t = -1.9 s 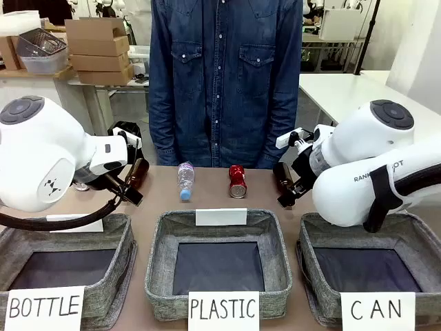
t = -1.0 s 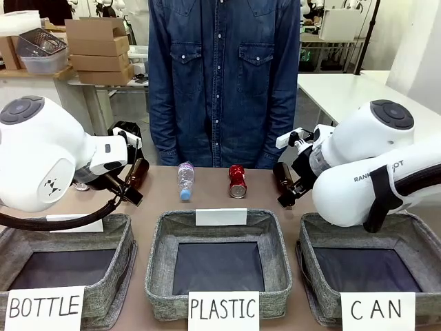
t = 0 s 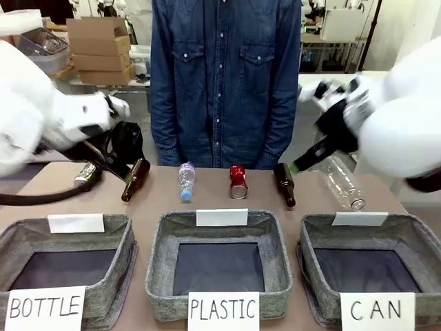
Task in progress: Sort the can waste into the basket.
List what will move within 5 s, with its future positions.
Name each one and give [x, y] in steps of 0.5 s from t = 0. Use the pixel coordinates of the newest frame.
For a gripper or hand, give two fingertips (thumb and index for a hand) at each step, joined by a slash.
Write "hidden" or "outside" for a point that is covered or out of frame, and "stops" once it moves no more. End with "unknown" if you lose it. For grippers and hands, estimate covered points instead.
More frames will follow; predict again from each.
brown glass bottle: [284, 183] [284, 183] [284, 183] [284, 183] [284, 183] [284, 183] [283, 182] [251, 121] [224, 66] [217, 43] [212, 39]
hand on the left: outside outside outside outside outside outside outside outside outside [209, 44]/[220, 60] [224, 35]/[216, 46]
hand on the right: outside outside outside outside [259, 168]/[264, 172] [280, 152]/[290, 163] [273, 168]/[290, 177] [248, 111]/[247, 128] [231, 57]/[213, 78] [225, 39]/[209, 59] [243, 77]/[227, 93]
robot's left gripper: [128, 180]/[103, 166] [100, 139]/[71, 121] [66, 125]/[58, 133] [44, 95]/[51, 132] [42, 96]/[49, 133] [41, 97]/[48, 134] [93, 124]/[74, 137] [92, 168]/[66, 170] [95, 169]/[69, 172] [96, 170]/[71, 173] [92, 185]/[89, 185]
robot's right gripper: [315, 153]/[291, 168] [345, 129]/[319, 147] [364, 131]/[354, 122] [390, 121]/[405, 82] [398, 127]/[412, 91] stops

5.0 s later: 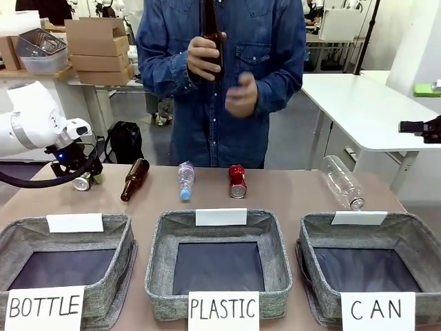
black soda can: [87, 175] [81, 170] [27, 131] hidden hidden hidden [54, 129] [114, 149] [174, 169] [250, 192] [336, 216]
brown glass bottle: [212, 39] [193, 34] [104, 182] [69, 256] [66, 266] stops
hand on the left: [224, 35]/[216, 46] [206, 25]/[194, 31] [120, 176]/[92, 188] [87, 253]/[53, 271] [136, 190]/[120, 203] [175, 151]/[170, 159] [184, 161]/[177, 167] [188, 157]/[180, 164] [192, 153]/[182, 160] [197, 144]/[185, 155] [204, 132]/[188, 149]
hand on the right: [243, 77]/[227, 93] [267, 168]/[271, 172] [261, 166]/[266, 171] [261, 165]/[265, 169] [268, 166]/[273, 171] stops
robot's left gripper: [92, 185]/[89, 185] [90, 175]/[80, 175] [68, 149]/[58, 149] outside outside outside [72, 139]/[75, 140] [75, 169]/[80, 165] [122, 173]/[126, 167] [303, 222]/[306, 206] [382, 247]/[384, 232]
robot's right gripper: [400, 126]/[413, 90] [400, 126]/[413, 90] [399, 127]/[413, 91] [399, 127]/[412, 91] [399, 127]/[412, 91] [399, 127]/[412, 91] [398, 127]/[411, 91] [399, 127]/[411, 91] [412, 134]/[424, 99] outside outside

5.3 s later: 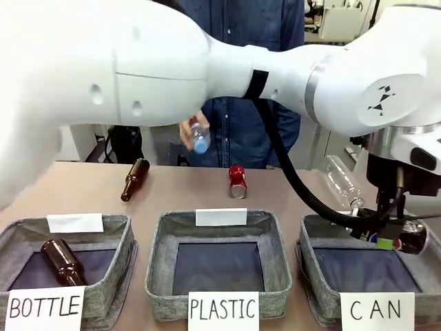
black soda can: [388, 231] [384, 239] [378, 276] stops
small plastic bottle with blue cap: [199, 135] [219, 81] [227, 55] [224, 55] [223, 73] [218, 163] [211, 245] [207, 263] stops
hand on the left: [207, 125]/[189, 146] [220, 78]/[226, 91] [219, 53]/[236, 64] [215, 53]/[236, 65] [214, 69]/[234, 77] [215, 147]/[224, 164] [216, 222]/[215, 247] [210, 189]/[208, 205] [192, 159]/[186, 166] [180, 164]/[174, 170] [178, 164]/[172, 170]
hand on the right: [267, 167]/[271, 172] [266, 167]/[271, 172] [266, 168]/[271, 172] [266, 168]/[271, 172] outside outside [268, 165]/[272, 169] [265, 165]/[270, 169] [257, 165]/[262, 170] stops
robot's left gripper: [388, 247]/[388, 232] [385, 239]/[384, 210] [384, 234]/[382, 202] [338, 179]/[333, 152] [168, 120]/[155, 110] [38, 133]/[36, 152] [54, 133]/[46, 145] stops
robot's right gripper: outside outside outside outside [408, 150]/[420, 113] [365, 140]/[379, 98] [364, 143]/[377, 102] [364, 143]/[377, 102] [364, 143]/[377, 102] [301, 152]/[284, 130] [273, 170]/[248, 161]

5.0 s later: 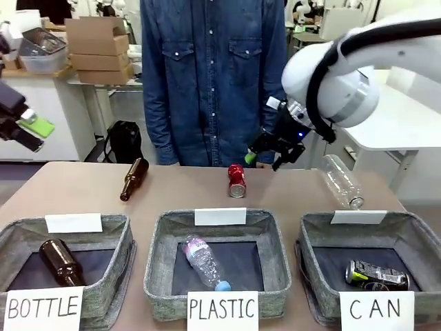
crushed red can: [237, 181] [237, 181] [238, 182] [240, 182] [241, 181] [257, 178] [277, 175] [306, 181] [347, 200] [384, 218] [393, 229]
large clear plastic bottle: [342, 182] [342, 182] [341, 173] [340, 161] [293, 53] [265, 35] [242, 39] [231, 79] [237, 171] [239, 249] [227, 265]
hand on the left: [178, 164]/[172, 170] [187, 164]/[181, 170] [188, 165]/[182, 170] [187, 165]/[181, 170] outside outside outside outside outside [179, 163]/[174, 169] [179, 163]/[173, 169]
hand on the right: [257, 165]/[262, 170] [292, 150]/[301, 153] [324, 151]/[341, 160] [326, 152]/[349, 157] [310, 44]/[295, 43] [283, 26]/[263, 33] [252, 31]/[235, 48] [232, 68]/[227, 89] [229, 152]/[248, 171] [225, 223]/[259, 241] [223, 238]/[235, 259]
robot's right gripper: [273, 170]/[248, 161] [267, 171]/[242, 165] [258, 179]/[234, 177] [241, 187]/[231, 186] [238, 186]/[234, 186] [236, 189]/[235, 189] [250, 187]/[248, 187] [307, 184]/[305, 183] [341, 185]/[340, 183] [378, 242]/[379, 244] [383, 242]/[390, 252]

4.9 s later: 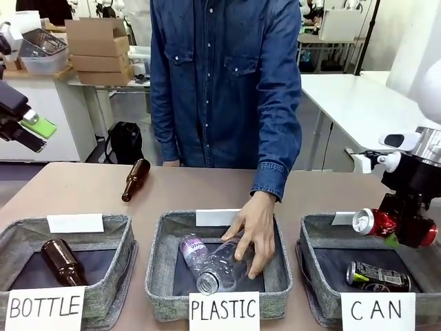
black soda can: [378, 277] [378, 277] [387, 270] stops
crushed red can: [394, 228] [391, 233] [358, 282] [360, 283] stops
brown glass bottle: [135, 179] [135, 179] [135, 179] [135, 179] [135, 179] [135, 179] [145, 175] [157, 164] [167, 148] [177, 132] [102, 235]
small plastic bottle with blue cap: [201, 262] [185, 259] stops
hand on the left: [179, 163]/[174, 169] [178, 163]/[172, 169] [176, 165]/[170, 170] outside outside [177, 157]/[176, 164] [160, 161]/[141, 171] [166, 154]/[151, 169] [171, 136]/[168, 158] [175, 117]/[185, 147] [112, 216]/[99, 241]
hand on the right: [223, 239]/[238, 259] [223, 237]/[220, 261] [234, 149]/[243, 152] [245, 158]/[252, 162] [254, 166]/[259, 170] [254, 166]/[259, 171] [263, 167]/[267, 172] [267, 168]/[272, 172] stops
robot's right gripper: [385, 246]/[388, 250] [381, 234]/[396, 253] [380, 233]/[396, 253] [364, 214]/[376, 219] [350, 145]/[371, 112] [347, 147]/[366, 114] stops

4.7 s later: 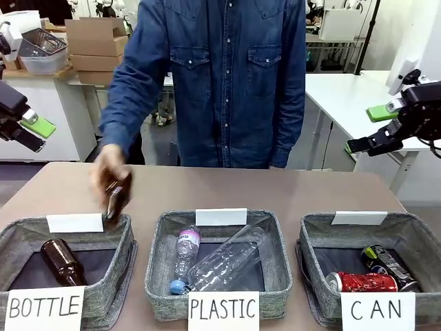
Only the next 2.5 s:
brown glass bottle: [118, 196] [91, 261] stops
hand on the left: [125, 176]/[104, 205] [103, 242]/[95, 265] [121, 190]/[106, 203] [150, 160]/[137, 166] [177, 162]/[172, 167] [174, 164]/[170, 170]
hand on the right: [270, 168]/[274, 172] [270, 166]/[275, 170] [268, 166]/[272, 170] [263, 166]/[268, 170] [257, 166]/[262, 170] [256, 165]/[261, 170]
robot's left gripper: [50, 134]/[43, 146] [19, 147]/[4, 151] outside outside [63, 116]/[66, 156] [67, 121]/[67, 160]

